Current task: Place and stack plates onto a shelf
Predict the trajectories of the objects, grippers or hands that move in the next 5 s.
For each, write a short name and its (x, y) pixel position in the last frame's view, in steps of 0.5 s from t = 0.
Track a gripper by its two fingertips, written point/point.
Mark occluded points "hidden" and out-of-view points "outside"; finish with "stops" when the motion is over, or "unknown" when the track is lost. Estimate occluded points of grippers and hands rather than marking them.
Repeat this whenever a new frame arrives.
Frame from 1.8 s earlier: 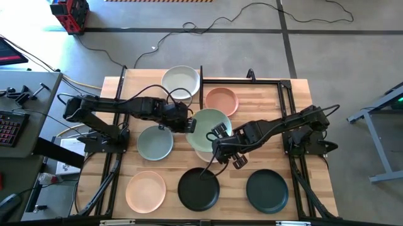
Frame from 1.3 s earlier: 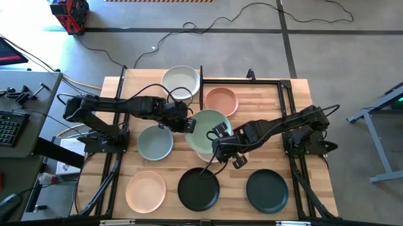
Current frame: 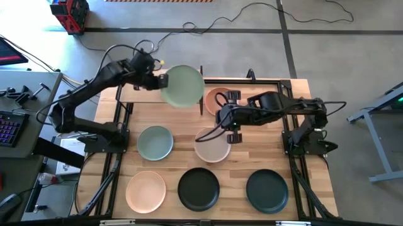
robot's left gripper: (163, 86)/(163, 86) (163, 80)/(163, 80) (163, 80)/(163, 80) (163, 81)/(163, 81) (163, 81)/(163, 81) (162, 81)/(163, 81) (161, 83)/(163, 82) (158, 84)/(160, 84) (162, 89)/(164, 89) (166, 119)/(166, 121) (162, 139)/(162, 141)
robot's right gripper: (221, 120)/(220, 113) (221, 105)/(222, 99) (224, 95)/(224, 88) (225, 91)/(226, 85) (227, 92)/(227, 86) (227, 92)/(227, 86) (227, 92)/(227, 86) (226, 92)/(227, 86) (229, 104)/(230, 98) (225, 122)/(229, 118) (223, 155)/(227, 151)

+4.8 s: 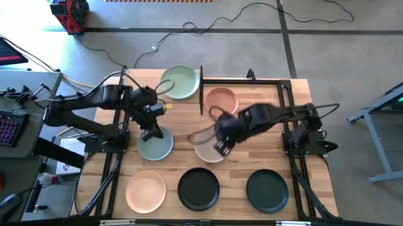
dark teal plate: (267, 191) (267, 191) (267, 191) (267, 191) (267, 191) (267, 191) (267, 191) (267, 191) (266, 190) (263, 189) (257, 184)
robot's right gripper: (224, 142)/(228, 138) (225, 173)/(230, 169) (235, 195)/(240, 191) (244, 206)/(249, 203) (245, 207)/(251, 205) (247, 209)/(252, 206) (246, 207)/(251, 205) (250, 205)/(255, 202) (251, 204)/(254, 202) (251, 202)/(251, 202) (243, 194)/(243, 194)

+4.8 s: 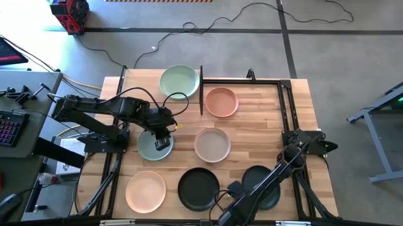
dark teal plate: (261, 188) (247, 171) (235, 137) (226, 120) (216, 118) (211, 116) (210, 113) (207, 107) stops
robot's left gripper: (170, 134)/(170, 136) (170, 131)/(171, 134) (170, 124)/(172, 126) (170, 123)/(173, 126) (175, 119)/(179, 121) (183, 111)/(187, 111) (186, 108)/(190, 108) (186, 107)/(190, 107) (188, 107)/(188, 107) stops
robot's right gripper: (246, 197)/(246, 197) (236, 184)/(236, 184) (226, 150)/(226, 150) (226, 132)/(226, 131) (227, 132)/(227, 132) (227, 131)/(227, 131) (226, 126)/(226, 126) (222, 122)/(222, 122) stops

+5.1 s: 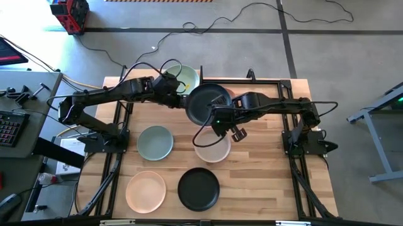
dark teal plate: (209, 105) (207, 109) (204, 105) (195, 95) (184, 77) (176, 70) (176, 60) (179, 69) (180, 78) stops
robot's left gripper: (188, 105)/(188, 105) (187, 104)/(187, 104) (186, 101)/(186, 101) (176, 94)/(176, 94) (164, 79)/(164, 79) (158, 73)/(158, 73) (156, 62)/(156, 62) (160, 68)/(160, 68) (161, 75)/(161, 75) stops
robot's right gripper: (221, 120)/(221, 120) (223, 123)/(220, 117) (227, 122)/(225, 115) (229, 117)/(227, 110) (230, 117)/(228, 110) (227, 113)/(226, 106) (227, 105)/(226, 97) stops

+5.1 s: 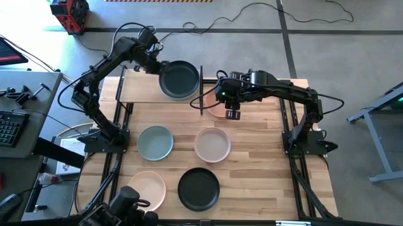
robot's left gripper: (161, 75)/(161, 75) (161, 75)/(162, 75) (161, 75)/(164, 75) (165, 76)/(168, 76) (170, 104)/(172, 106) (165, 125)/(166, 128) (169, 135)/(170, 138) (161, 140)/(163, 143) (158, 152)/(161, 155) (170, 164)/(173, 167) (175, 172)/(178, 174)
robot's right gripper: (226, 102)/(227, 94) (226, 101)/(227, 94) (226, 102)/(227, 94) (226, 104)/(227, 96) (225, 105)/(228, 98) (231, 124)/(233, 117) (231, 141)/(233, 135) (225, 161)/(228, 155) (226, 175)/(228, 168) (229, 181)/(231, 174) (230, 183)/(233, 176)

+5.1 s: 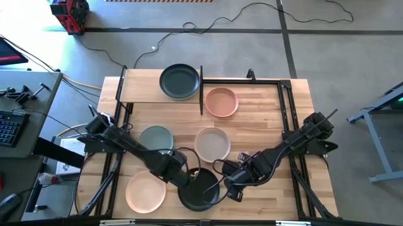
black plate: (198, 189) (198, 189) (198, 189) (198, 189) (198, 189) (199, 190) (198, 190) (195, 188) (196, 177) (200, 169) (201, 168)
robot's left gripper: (176, 173)/(179, 176) (178, 178)/(181, 180) (180, 178)/(183, 180) (179, 179)/(182, 181) (181, 178)/(184, 180) (183, 179)/(183, 179) (183, 179)/(183, 179) (179, 177)/(179, 177) (179, 163)/(179, 163) (181, 158)/(181, 158) (183, 155)/(183, 155)
robot's right gripper: (230, 183)/(232, 176) (231, 184)/(233, 177) (231, 184)/(233, 177) (232, 186)/(234, 178) (232, 186)/(234, 178) (232, 186)/(234, 179) (232, 186)/(234, 179) (231, 183)/(232, 176) (222, 170)/(225, 164) (218, 163)/(221, 157) (217, 158)/(220, 151)

